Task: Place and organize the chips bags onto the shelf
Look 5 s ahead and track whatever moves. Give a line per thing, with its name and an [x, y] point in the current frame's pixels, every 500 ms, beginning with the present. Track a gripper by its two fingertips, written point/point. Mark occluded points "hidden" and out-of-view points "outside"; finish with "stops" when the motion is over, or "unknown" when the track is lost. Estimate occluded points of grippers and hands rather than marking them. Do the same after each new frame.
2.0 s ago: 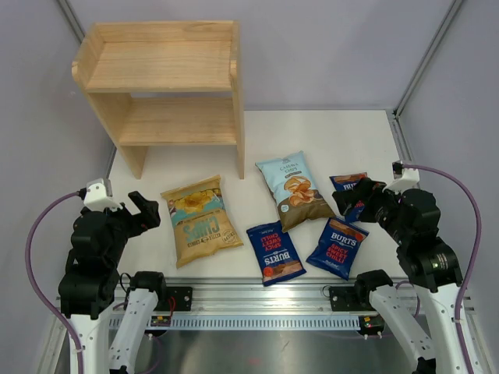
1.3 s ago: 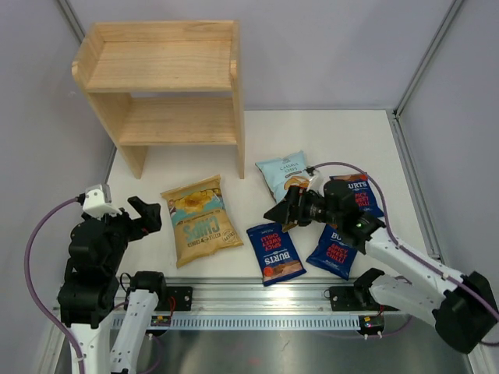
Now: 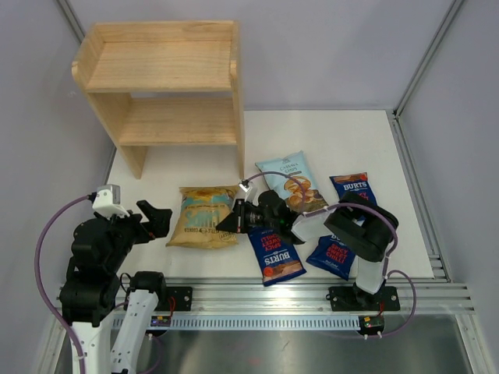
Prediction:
yellow kettle chips bag: [206, 217] [216, 213] [226, 210] [222, 207] [221, 202] [201, 185] [176, 159] [161, 130] [154, 115] stops
robot's left gripper: [142, 214]/[170, 209] [154, 219]/[174, 210] [192, 219]/[195, 198] [201, 222]/[202, 199] [204, 216]/[205, 209] [187, 198]/[188, 195] [166, 174]/[167, 171] [157, 144]/[159, 141] [147, 127]/[148, 123] [143, 130]/[146, 122] [139, 137]/[144, 118]
robot's right gripper: [218, 227]/[218, 227] [229, 216]/[229, 216] [235, 210]/[235, 210] [218, 209]/[218, 209] [212, 215]/[212, 215] [223, 222]/[234, 210] [254, 217]/[268, 205] [267, 221]/[280, 209] [278, 223]/[290, 211] [279, 225]/[292, 214] [279, 222]/[301, 213]

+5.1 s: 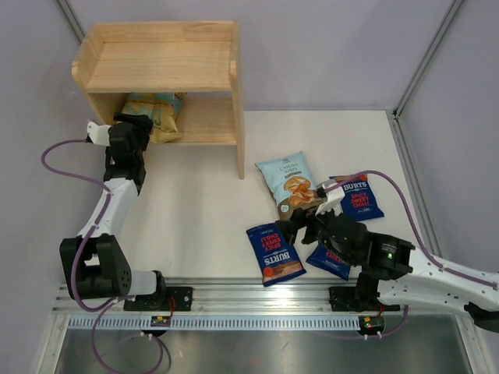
light blue cassava chips bag: [294, 190] [294, 190] [294, 190] [290, 192] [288, 192] [299, 175] [316, 164] [317, 162] [316, 162] [298, 176] [302, 199]
robot's left gripper: [137, 138]/[144, 117] [126, 154]/[136, 128] [148, 174]/[167, 159] [181, 204]/[199, 202] [187, 212]/[204, 210] [220, 215]/[236, 215] [261, 202]/[274, 209] [290, 183]/[299, 194] [299, 186]/[299, 186] [270, 205]/[270, 206] [265, 223]/[264, 225]
robot's right gripper: [276, 221]/[301, 212] [286, 198]/[312, 197] [313, 170]/[331, 178] [302, 180]/[315, 188] [297, 184]/[298, 185] [309, 169]/[310, 170] [330, 167]/[330, 168] [333, 166]/[333, 168] [335, 161]/[333, 169] [320, 188]/[322, 179] [321, 194]/[320, 185]

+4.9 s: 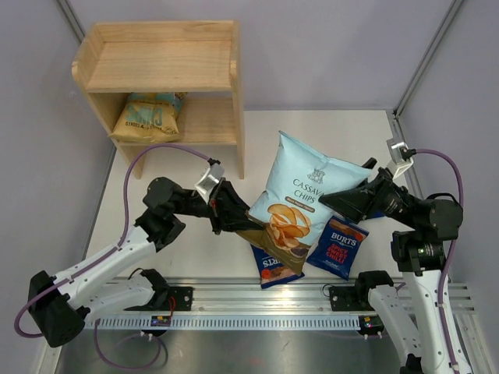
light blue cassava chips bag: [301, 201] [307, 184] [313, 167] [313, 164] [310, 167] [255, 187] [197, 182] [186, 163] [187, 140] [193, 126] [203, 115]
robot's left gripper: [265, 224]/[264, 226] [252, 189]/[255, 217] [260, 192]/[256, 216] [285, 178]/[281, 200] [285, 186]/[284, 193] [236, 208]/[238, 213] [189, 201]/[194, 200] [181, 186]/[187, 185] [183, 160]/[190, 157] [187, 141]/[193, 138] [199, 122]/[205, 119]
robot's right gripper: [321, 196]/[320, 183] [331, 181]/[331, 176] [344, 167]/[343, 162] [342, 163]/[341, 159] [338, 164]/[337, 160] [328, 178]/[338, 176] [330, 180]/[345, 181] [332, 180]/[348, 180] [336, 182]/[352, 180] [339, 185]/[356, 182] [340, 186]/[356, 182]

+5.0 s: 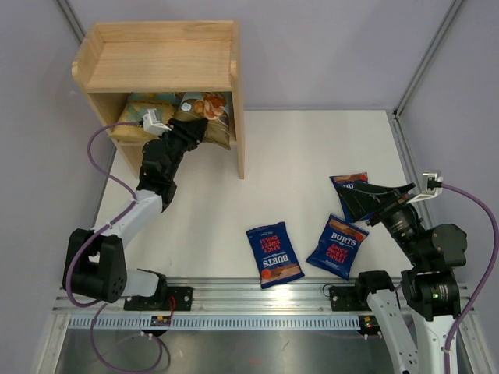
dark blue Burts chips bag: [274, 255] [274, 255] [274, 255] [274, 255] [274, 255] [274, 255] [274, 254] [273, 246] [268, 224] [264, 206] [271, 193]
robot's left gripper: [200, 122]/[205, 119] [205, 121]/[211, 117] [198, 132]/[214, 117] [175, 129]/[197, 115] [156, 149]/[182, 140] [176, 199]/[199, 201] [172, 217]/[196, 222] [179, 224]/[201, 226] [197, 211]/[210, 215] [209, 202]/[217, 212] [250, 221]/[258, 243]
robot's right gripper: [340, 186]/[356, 182] [334, 180]/[351, 181] [328, 180]/[346, 184] [308, 191]/[325, 198] [292, 202]/[309, 208] [273, 232]/[291, 233] [274, 242]/[285, 240] [281, 229]/[281, 229] [278, 209]/[278, 209] [278, 190]/[278, 190] [289, 181]/[289, 181]

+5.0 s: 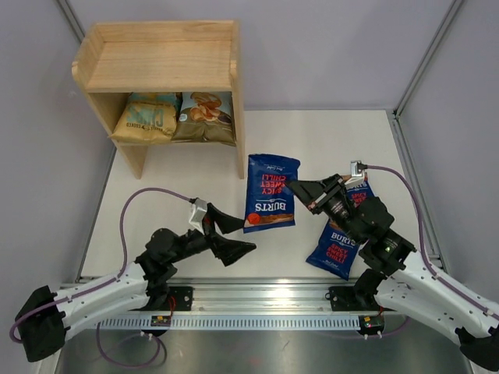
dark blue Burts chips bag: [271, 192] [270, 197] [264, 198] [272, 223] [279, 233] [293, 217] [286, 204] [273, 193] [240, 154] [182, 91] [136, 68]
robot's left gripper: [248, 222]/[255, 244] [258, 205]/[265, 220] [261, 212]/[262, 214] [262, 235]/[261, 238] [268, 243]/[267, 245] [262, 211]/[253, 244] [270, 207]/[265, 235] [266, 209]/[265, 212] [213, 155]/[214, 157] [167, 83]/[168, 81] [126, 77]/[126, 73]
robot's right gripper: [288, 181]/[288, 181] [286, 186]/[286, 186] [303, 189]/[308, 192] [296, 232]/[298, 212] [292, 239]/[290, 221] [308, 214]/[308, 212] [298, 198]/[298, 196] [294, 198]/[294, 194] [321, 190]/[333, 184] [328, 193]/[345, 194] [334, 195]/[349, 197]

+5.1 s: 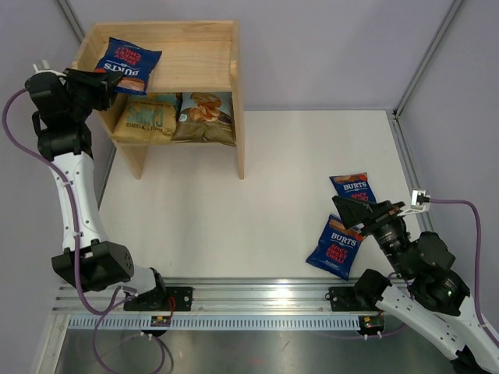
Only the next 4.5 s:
dark blue Burts chips bag: [125, 66] [117, 58] [116, 61] stops
dark blue Burts chips bag: [356, 197] [356, 197] [356, 197] [356, 197] [356, 197] [356, 197] [352, 191] [341, 186] [330, 185] [313, 183]
robot's left gripper: [121, 76]/[121, 72] [113, 71]/[112, 66] [103, 79]/[104, 54] [91, 91]/[99, 60] [87, 115]/[108, 89] [149, 193]/[173, 186] [168, 207]/[191, 204] [169, 206]/[192, 204] [186, 204]/[206, 204] [221, 208]/[235, 209]
robot's right gripper: [335, 196]/[350, 197] [340, 200]/[354, 200] [342, 200]/[357, 201] [325, 196]/[347, 197] [332, 179]/[357, 191] [363, 184]/[380, 204] [369, 193]/[377, 215] [366, 200]/[367, 203] [352, 190]/[352, 190] [325, 176]/[325, 176]

